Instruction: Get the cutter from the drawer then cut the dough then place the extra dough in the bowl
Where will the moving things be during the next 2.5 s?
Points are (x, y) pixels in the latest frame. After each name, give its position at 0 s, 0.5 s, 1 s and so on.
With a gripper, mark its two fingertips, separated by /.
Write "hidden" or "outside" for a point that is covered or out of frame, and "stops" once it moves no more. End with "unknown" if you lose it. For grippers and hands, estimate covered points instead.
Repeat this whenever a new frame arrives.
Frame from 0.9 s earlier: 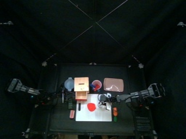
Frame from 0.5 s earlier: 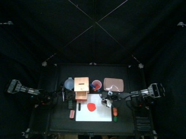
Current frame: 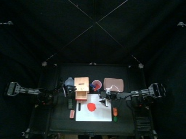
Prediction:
robot's left gripper: (75, 86)/(76, 90) (77, 80)/(78, 81) (78, 74)/(79, 74) (82, 75)/(83, 75) stops
robot's right gripper: (100, 103)/(100, 97) (90, 104)/(90, 101) (82, 106)/(82, 104) (77, 106)/(77, 104) (75, 103)/(75, 101) (75, 101)/(75, 98)

